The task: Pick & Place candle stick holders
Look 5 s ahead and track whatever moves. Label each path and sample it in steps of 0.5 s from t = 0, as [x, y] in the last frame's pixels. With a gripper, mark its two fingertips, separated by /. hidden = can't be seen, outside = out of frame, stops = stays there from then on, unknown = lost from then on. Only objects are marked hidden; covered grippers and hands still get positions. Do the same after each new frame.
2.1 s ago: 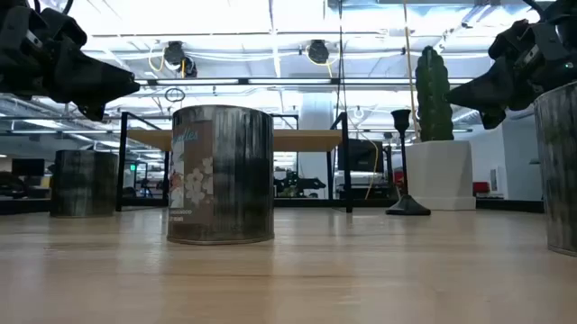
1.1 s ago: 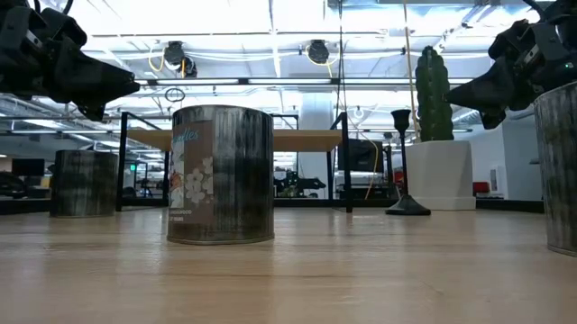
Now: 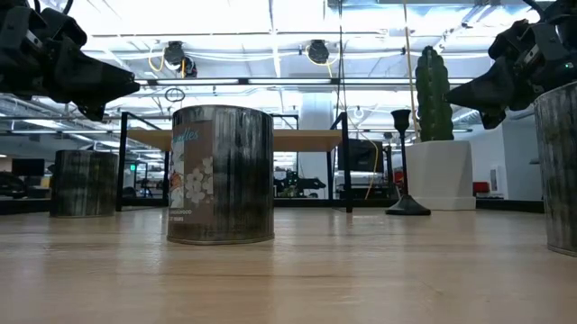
robot's right gripper: [446, 103]/[446, 103] [442, 98]/[442, 98] [442, 97]/[442, 97] [439, 97]/[439, 97] [438, 74]/[438, 74] [439, 76]/[439, 76] [433, 77]/[433, 77] [401, 65]/[402, 66] [394, 75]/[397, 78] [396, 103]/[400, 108] [399, 117]/[404, 122]

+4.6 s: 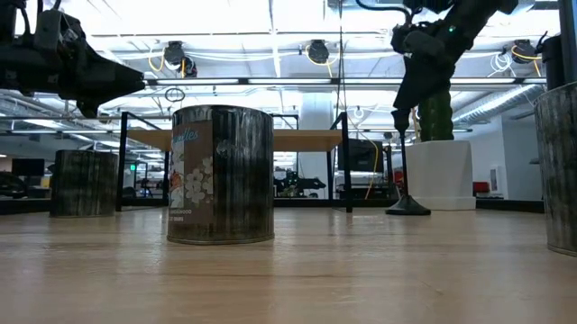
black candlestick holder: [405, 166] [404, 166] [404, 166] [403, 166] [402, 166] [400, 166] [398, 167] [396, 169] stops
robot's left gripper: [145, 83]/[143, 75] [145, 85]/[143, 77] [145, 83]/[143, 75] [144, 59]/[141, 48] [143, 55]/[140, 42] [143, 60]/[141, 47] stops
robot's right gripper: [395, 109]/[400, 113] [399, 118]/[403, 121] [400, 120]/[401, 120] [400, 119]/[400, 119] [394, 115]/[394, 115] [396, 112]/[396, 112] [398, 108]/[398, 108] [394, 103]/[394, 103] [386, 95]/[389, 97] [390, 111]/[396, 112] [391, 120]/[397, 122]

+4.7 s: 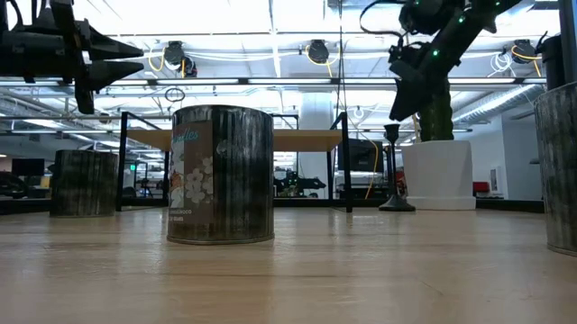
robot's right gripper: [390, 118]/[397, 119] [390, 125]/[396, 127] [389, 131]/[394, 132] [391, 132]/[391, 132] [392, 128]/[392, 128] [395, 128]/[395, 129] [387, 135]/[392, 136] [396, 141]/[397, 141] [407, 152]/[407, 153] [407, 143]/[407, 143] [415, 131]/[415, 132]

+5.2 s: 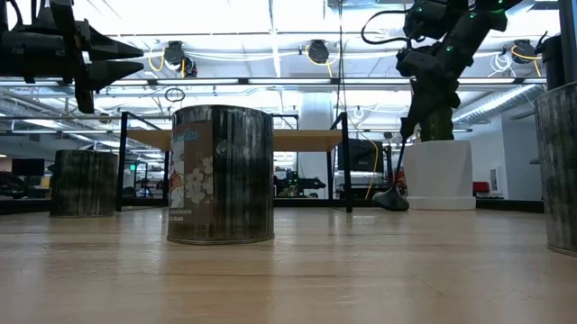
black candlestick holder: [398, 167] [403, 160] [408, 153] [382, 114] [348, 67] [321, 35] [320, 63] [319, 85] [321, 90] [320, 101] [321, 101]
robot's right gripper: [409, 129]/[409, 129] [403, 126]/[403, 126] [415, 100]/[415, 100] [433, 73]/[434, 73] [391, 1]/[391, 1] outside [343, 18]/[343, 18] [336, 51]/[336, 51] [340, 56]/[340, 56] [337, 65]/[337, 65] [338, 66]/[338, 66]

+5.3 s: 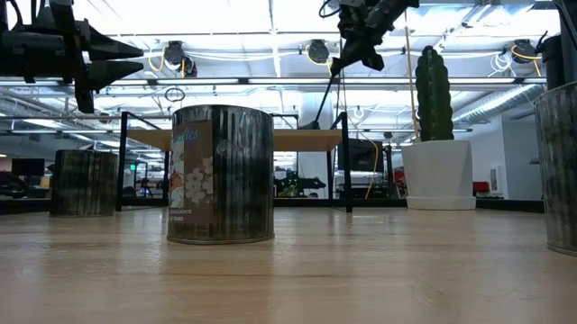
black candlestick holder: [323, 101] [323, 101] [315, 102] stops
robot's left gripper: [143, 62]/[142, 50] [143, 62]/[142, 50] [143, 62]/[142, 50] [143, 62]/[142, 50] [144, 67]/[143, 56] [144, 67]/[143, 56] [143, 65]/[143, 53] [143, 63]/[142, 52] [143, 64]/[143, 53] [142, 49]/[139, 37] [134, 31]/[127, 18]
robot's right gripper: [338, 66]/[339, 66] [335, 64]/[336, 66] [330, 62]/[332, 66] [327, 60]/[331, 66] [352, 21]/[354, 30] [381, 9]/[381, 11] [403, 12]/[403, 12] [421, 28]/[421, 29] [432, 36]/[432, 36] [433, 61]/[433, 61] [431, 67]/[431, 67]

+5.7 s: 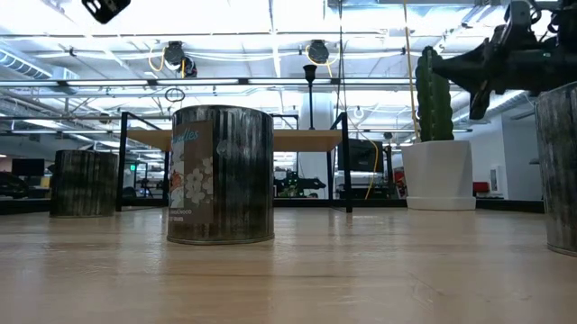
robot's right gripper: [430, 71]/[430, 71] [431, 90]/[431, 90] [433, 104]/[433, 104] stops

